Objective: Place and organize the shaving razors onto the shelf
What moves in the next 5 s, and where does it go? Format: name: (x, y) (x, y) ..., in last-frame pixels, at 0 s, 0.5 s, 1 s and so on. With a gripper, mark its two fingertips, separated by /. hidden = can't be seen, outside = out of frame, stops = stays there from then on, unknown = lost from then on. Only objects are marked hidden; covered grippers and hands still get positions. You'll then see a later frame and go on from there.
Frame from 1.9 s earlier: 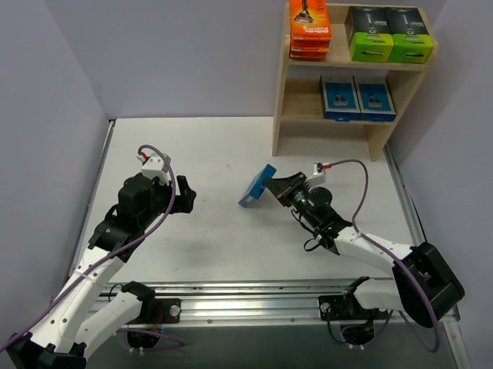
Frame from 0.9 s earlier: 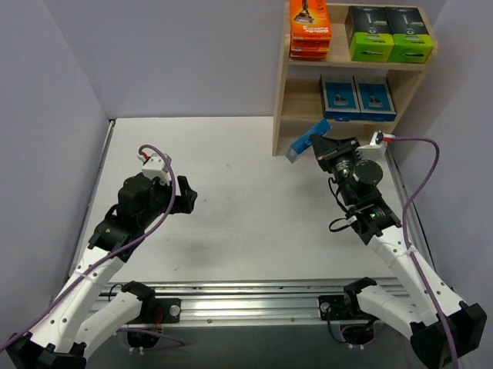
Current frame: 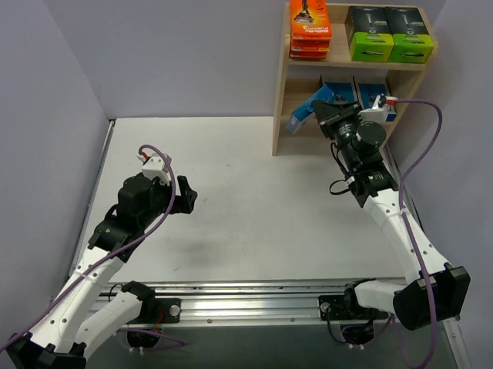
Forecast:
blue razor box: (310, 109) (310, 102) (307, 97) (309, 99) (312, 101) (315, 103) (316, 104) (318, 104) (318, 101) (318, 98) (317, 95)
robot's right gripper: (315, 101)/(316, 102) (315, 92)/(316, 94) (315, 87)/(315, 89) (321, 86)/(321, 87) (324, 90)/(324, 92) (326, 97)/(326, 98) (328, 102)/(327, 103) (331, 101)/(330, 102) (333, 95)/(332, 96) (333, 89)/(332, 90) (332, 86)/(331, 87)

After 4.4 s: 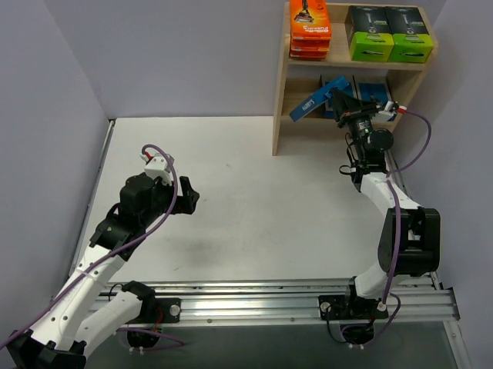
blue razor box: (318, 98) (317, 95) (311, 93) (311, 94) (313, 102) (314, 108) (314, 112) (308, 114) (305, 110) (302, 105) (300, 100)
robot's right gripper: (333, 89)/(332, 90) (332, 86)/(331, 87) (325, 82)/(324, 84) (324, 82)/(324, 83) (330, 99)/(329, 100) (333, 111)/(333, 112) (329, 128)/(329, 130) (316, 132)/(316, 134) (307, 130)/(308, 132) (300, 123)/(300, 124) (297, 120)/(297, 121)

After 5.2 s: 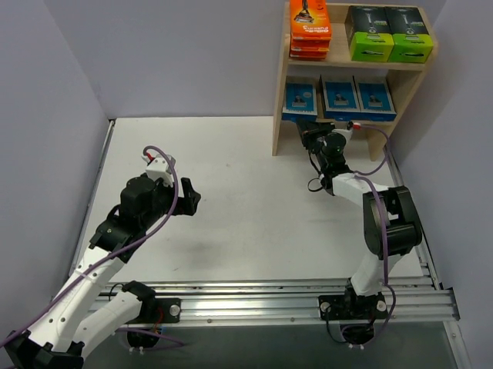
robot's right gripper: (297, 119)/(297, 120) (297, 116)/(297, 117) (300, 115)/(300, 117) (301, 114)/(302, 116) (304, 114)/(304, 115) (306, 114)/(306, 116) (308, 115)/(308, 116) (308, 115)/(308, 116) (308, 115)/(308, 119) (310, 112)/(310, 121) (313, 111)/(314, 129)

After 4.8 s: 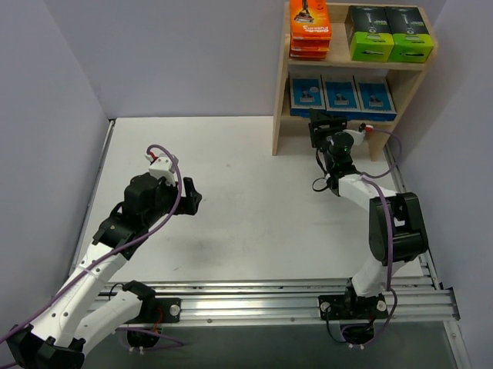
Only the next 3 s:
robot's left gripper: (175, 192)/(200, 195) (171, 190)/(197, 194) (165, 187)/(192, 192) (152, 191)/(181, 196) (154, 191)/(182, 198) (158, 192)/(186, 199) (159, 192)/(186, 199)
robot's right gripper: (312, 110)/(312, 123) (318, 116)/(327, 135) (343, 137)/(368, 151) (343, 173)/(372, 182) (337, 182)/(368, 190) (340, 182)/(371, 193) (343, 180)/(374, 194)

